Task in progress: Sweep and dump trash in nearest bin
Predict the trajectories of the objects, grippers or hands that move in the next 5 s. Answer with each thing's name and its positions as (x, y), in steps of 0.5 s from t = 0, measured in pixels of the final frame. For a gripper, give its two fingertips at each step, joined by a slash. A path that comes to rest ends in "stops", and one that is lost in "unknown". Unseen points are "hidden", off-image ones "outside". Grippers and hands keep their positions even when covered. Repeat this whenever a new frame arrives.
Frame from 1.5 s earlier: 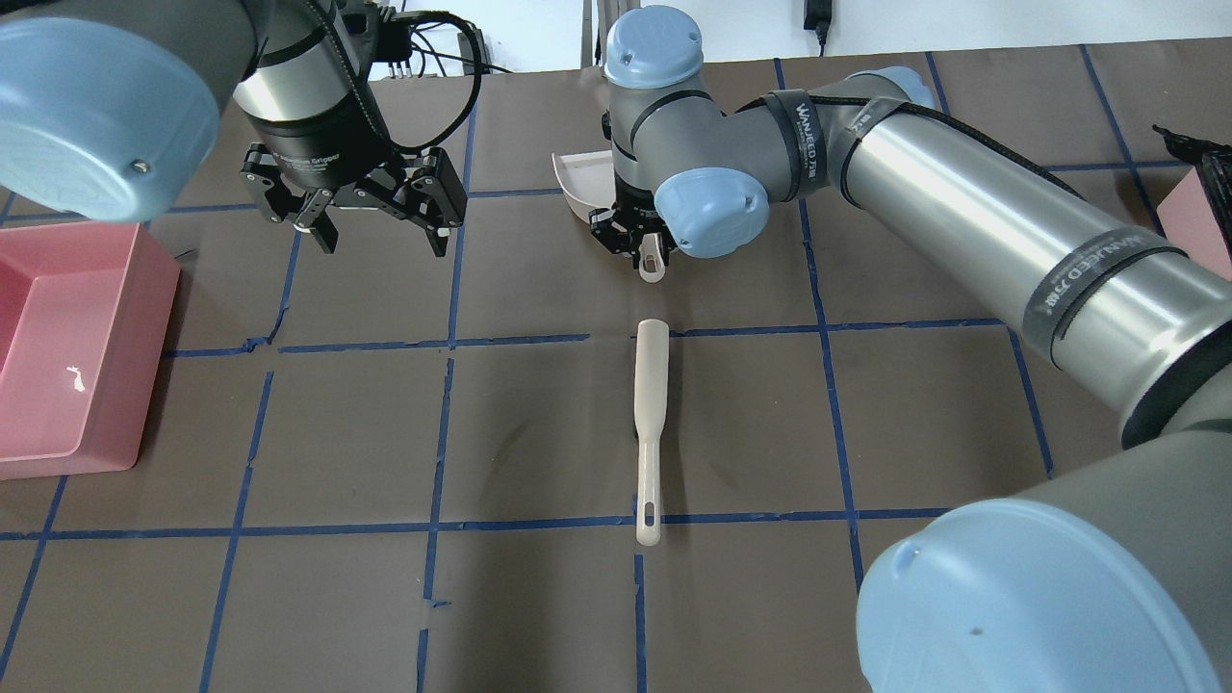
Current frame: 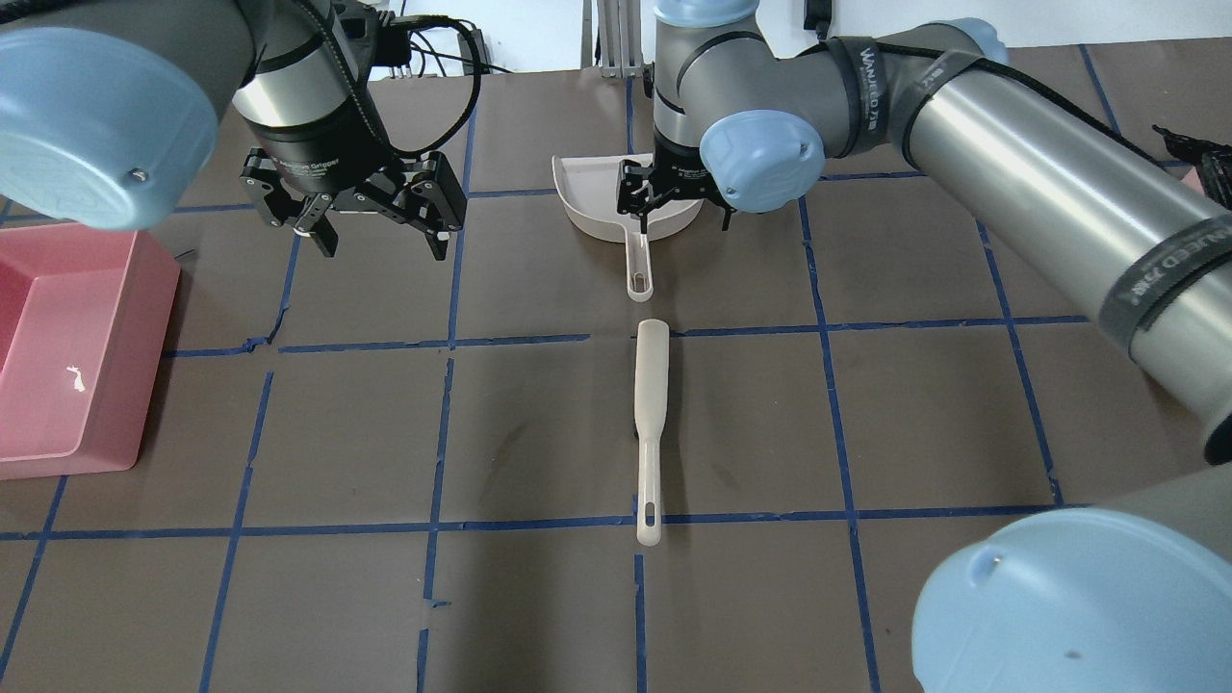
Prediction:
white hand brush with dark bristles: (651, 420) (652, 420) (675, 419) (713, 418) stops
robot's right gripper: (648, 229)/(721, 227) (751, 201)/(837, 194) (842, 199)/(942, 185) (844, 203)/(946, 190) (845, 204)/(947, 191) (846, 203)/(949, 190) (844, 204)/(945, 192) (843, 206)/(945, 194) (869, 198)/(970, 187) (936, 181)/(1035, 170) (1017, 175)/(1110, 163)

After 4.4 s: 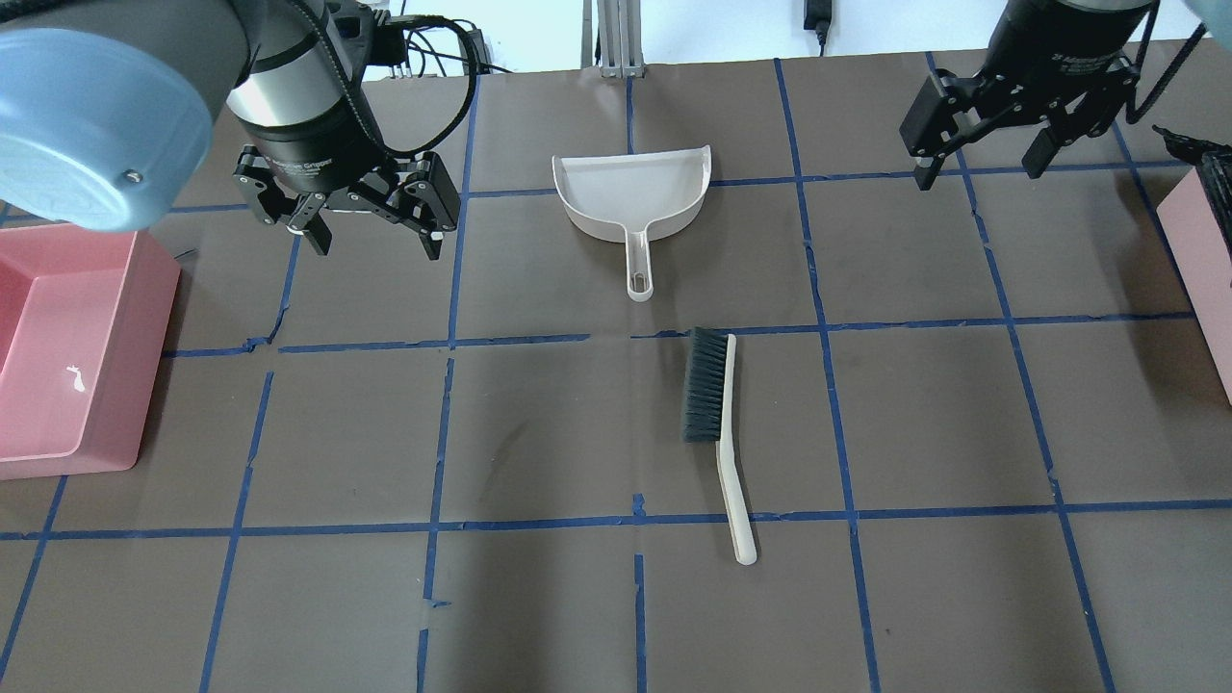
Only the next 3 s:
robot's right gripper: (923, 184)/(1023, 174) (992, 177)/(1085, 165) (1085, 171)/(1175, 158) (1161, 186)/outside (1209, 206)/outside (1204, 189)/outside (1191, 188)/outside

